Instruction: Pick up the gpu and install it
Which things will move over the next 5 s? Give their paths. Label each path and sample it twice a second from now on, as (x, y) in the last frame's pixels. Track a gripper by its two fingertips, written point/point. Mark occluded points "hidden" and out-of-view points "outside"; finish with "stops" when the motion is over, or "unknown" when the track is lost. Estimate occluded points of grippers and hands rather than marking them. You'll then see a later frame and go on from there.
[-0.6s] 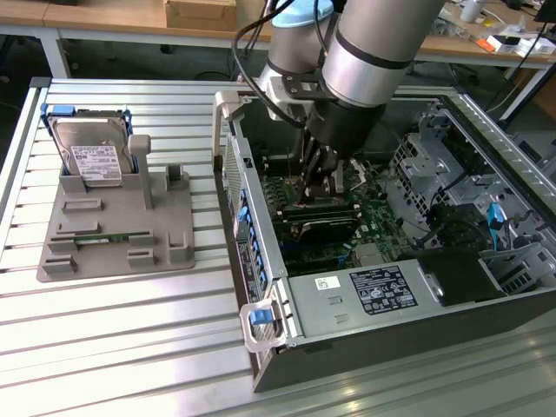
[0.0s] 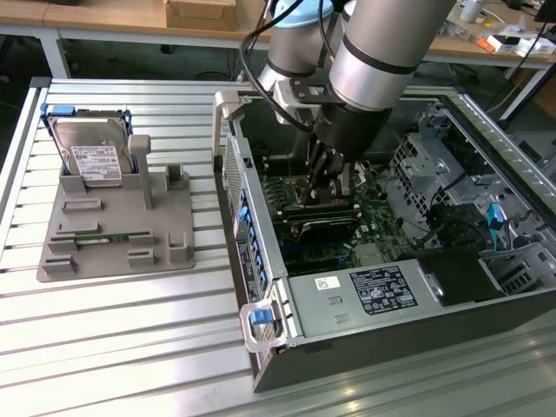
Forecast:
gripper: (310, 204)/(311, 205) (311, 208)/(311, 209) (309, 212)/(310, 214) (309, 215)/(309, 216) (308, 218)/(308, 219) (307, 221)/(307, 222) (306, 223)/(306, 225) (306, 224)/(306, 225) (316, 207)/(317, 209) (341, 203)/(341, 205) (351, 192)/(352, 194)

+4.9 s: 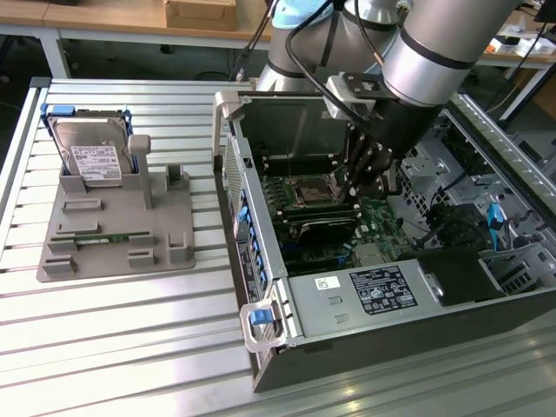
gripper: (349, 195)/(350, 197) (354, 186)/(355, 187) (355, 185)/(355, 187) (355, 184)/(355, 186) (355, 184)/(355, 185) (356, 184)/(355, 185) (357, 183)/(356, 184) (358, 183)/(357, 184) stops

